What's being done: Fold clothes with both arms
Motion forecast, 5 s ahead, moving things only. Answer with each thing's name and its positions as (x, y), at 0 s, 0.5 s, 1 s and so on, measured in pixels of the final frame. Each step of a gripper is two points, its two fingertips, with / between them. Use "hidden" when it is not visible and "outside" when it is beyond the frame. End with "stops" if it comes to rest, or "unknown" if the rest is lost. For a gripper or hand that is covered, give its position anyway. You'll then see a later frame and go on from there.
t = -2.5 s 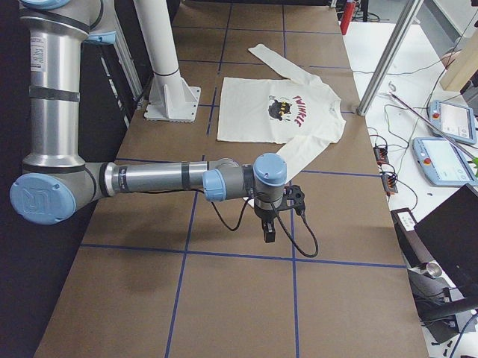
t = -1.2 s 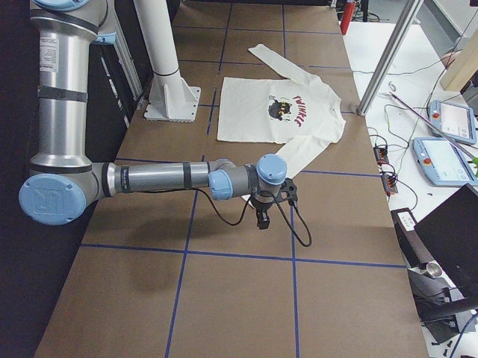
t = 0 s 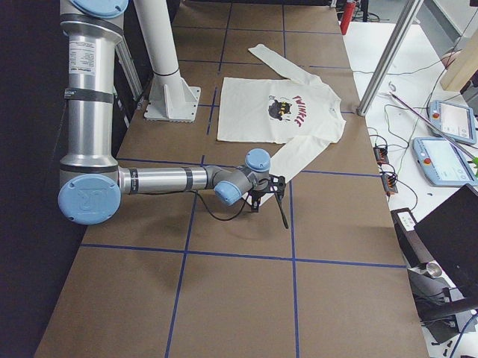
robot's left gripper: outside outside outside outside outside outside outside outside outside/(269, 1) (268, 22)/(267, 27) (263, 37)/(262, 42)
robot's right gripper: (257, 196)/(255, 210) (256, 200)/(255, 210) (255, 203)/(254, 211) (257, 195)/(257, 195) (274, 144)/(274, 144) (288, 90)/(288, 90) (287, 62)/(287, 62) (282, 65)/(282, 65) (288, 55)/(285, 63) (294, 56)/(289, 72) (296, 76)/(290, 92)

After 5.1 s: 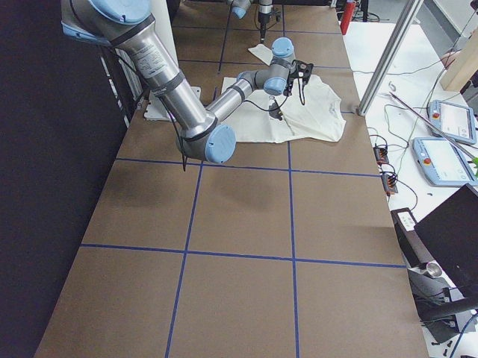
robot's left gripper: (262, 38)/(262, 43) (260, 43)/(259, 47) (260, 46)/(259, 47) (261, 46)/(261, 46) (270, 59)/(270, 59) (283, 98)/(283, 98) (291, 123)/(291, 123) (285, 115)/(289, 117) (269, 81)/(271, 83) (258, 65)/(259, 68) (258, 66)/(259, 69)
robot's right gripper: (297, 78)/(290, 94) (295, 83)/(289, 100) (294, 87)/(288, 104) (293, 96)/(287, 113) (293, 123)/(289, 143) (290, 140)/(287, 161) (288, 143)/(285, 165) (284, 139)/(280, 160) (262, 124)/(256, 142) (231, 121)/(223, 134) (223, 130)/(215, 141)

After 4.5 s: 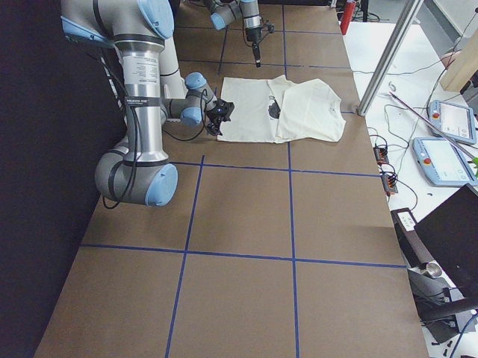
robot's left gripper: (258, 65)/(259, 68) (258, 66)/(259, 69) (259, 66)/(260, 69) (259, 64)/(261, 67) (242, 67)/(245, 70) (226, 71)/(229, 75) (224, 73)/(226, 78) (224, 75)/(226, 79) stops
robot's right gripper: (229, 122)/(222, 135) (223, 130)/(215, 141) (222, 135)/(216, 143) (219, 138)/(219, 138) (219, 132)/(219, 133) stops

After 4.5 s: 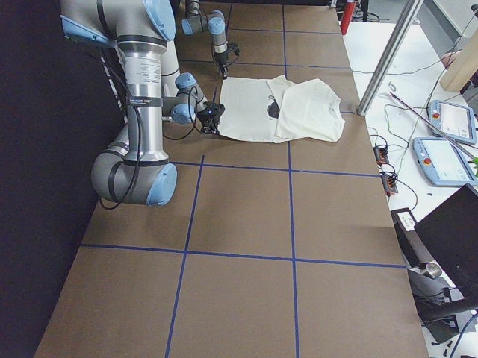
cream long-sleeve shirt: (280, 110) (277, 109) (275, 108) (274, 109) (273, 110) (282, 113) (287, 114) (291, 113) stops
robot's left gripper: (225, 78)/(225, 79) (225, 78)/(225, 78) (221, 67)/(221, 67) (213, 61)/(213, 62) (231, 66)/(231, 66) (274, 74)/(274, 74) (297, 77)/(297, 77) (301, 80)/(302, 80) (302, 80)/(302, 80) (301, 78)/(304, 79) (298, 72)/(301, 73)
robot's right gripper: (218, 134)/(218, 134) (218, 133)/(218, 133) (205, 124)/(205, 125) (200, 118)/(200, 119) (227, 112)/(226, 112) (274, 120)/(274, 121) (307, 134)/(307, 134) (316, 138)/(316, 139) (316, 138)/(316, 138) (306, 125)/(304, 131) (277, 128)/(272, 137)

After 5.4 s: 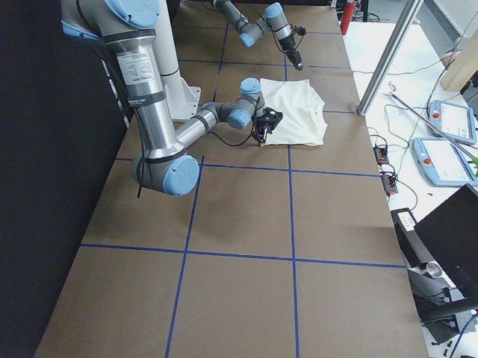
cream long-sleeve shirt: (291, 113) (287, 113) (283, 113) (279, 113) (244, 122) (240, 123) (240, 123) (240, 123) (243, 121) (253, 114) (263, 108)
robot's left gripper: (298, 70)/(301, 71) (298, 68)/(302, 69) (302, 60)/(305, 60) (297, 58)/(301, 58) (290, 60)/(294, 60) (270, 69)/(275, 69) (248, 82)/(253, 85) (244, 85)/(249, 89) (246, 87)/(250, 90) (254, 85)/(254, 85) (281, 76)/(281, 76)
robot's right gripper: (270, 134)/(264, 143) (266, 139)/(261, 147) (261, 141)/(261, 142) (235, 124)/(235, 124) (187, 116)/(187, 117) (198, 102)/(191, 114) (225, 100)/(216, 115) (231, 105)/(222, 121) (232, 106)/(223, 121) (234, 106)/(225, 121) (241, 100)/(233, 116)

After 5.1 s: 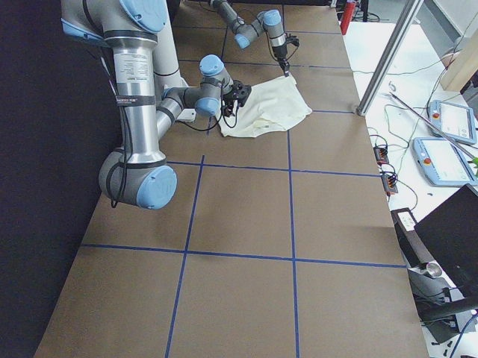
robot's left gripper: (287, 77)/(287, 77) (306, 85)/(307, 86) (297, 78)/(300, 80) (287, 72)/(291, 73) (286, 71)/(291, 72) (286, 71)/(291, 72) (286, 70)/(291, 71) (284, 68)/(288, 68) (276, 65)/(281, 65) (242, 76)/(247, 78) (226, 83)/(230, 86)
robot's right gripper: (243, 99)/(234, 115) (246, 98)/(238, 115) (242, 101)/(234, 116) (233, 108)/(226, 120) (231, 114)/(225, 124) (230, 118)/(226, 125) (230, 119)/(227, 125) (229, 122)/(229, 122) (229, 113)/(228, 113) (223, 110)/(222, 111) (221, 111)/(220, 111)

